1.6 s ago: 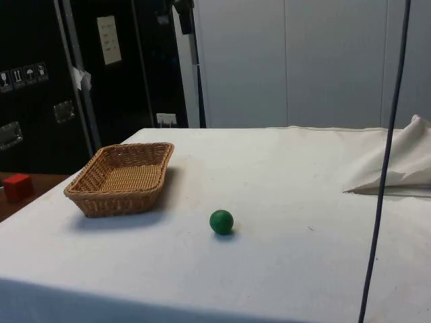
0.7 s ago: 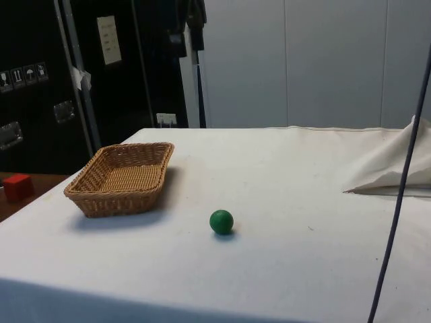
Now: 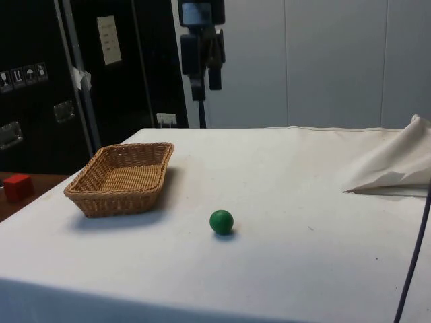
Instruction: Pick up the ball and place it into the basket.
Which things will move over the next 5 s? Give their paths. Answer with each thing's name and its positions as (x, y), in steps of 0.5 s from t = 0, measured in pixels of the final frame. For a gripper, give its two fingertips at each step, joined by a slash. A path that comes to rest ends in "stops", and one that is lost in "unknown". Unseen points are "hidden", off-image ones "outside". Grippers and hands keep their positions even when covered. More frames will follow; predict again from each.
green ball: (222, 222) (222, 222) (222, 222) (222, 222) (222, 222) (222, 222) (222, 222) (222, 221) (219, 212) (212, 190) (202, 163)
black two-finger gripper: (199, 100)/(215, 89) (205, 128)/(222, 116) (209, 157)/(227, 142) (213, 185)/(228, 167) (211, 213)/(226, 191) (214, 227)/(227, 204) (215, 233)/(228, 208) (218, 231)/(226, 218) (214, 223)/(222, 209) (207, 201)/(215, 188) (197, 173)/(206, 162)

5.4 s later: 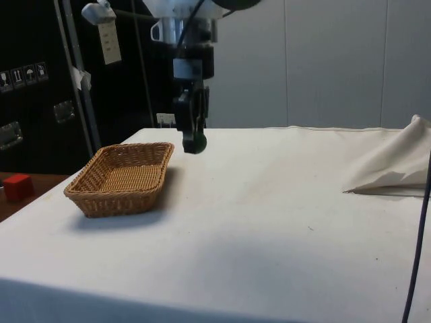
green ball: (195, 143) (185, 122) (163, 120) (143, 126) (126, 137) (124, 159) (125, 175) (131, 179) (138, 180) (145, 180) (145, 180)
black two-finger gripper: (190, 151)/(199, 142) (178, 131)/(188, 122) (157, 129)/(166, 120) (137, 134)/(147, 126) (121, 146)/(130, 137) (118, 168)/(128, 158) (120, 185)/(129, 173) (121, 178)/(133, 165) (122, 165)/(137, 151) (123, 153)/(141, 137) (135, 136)/(153, 122)

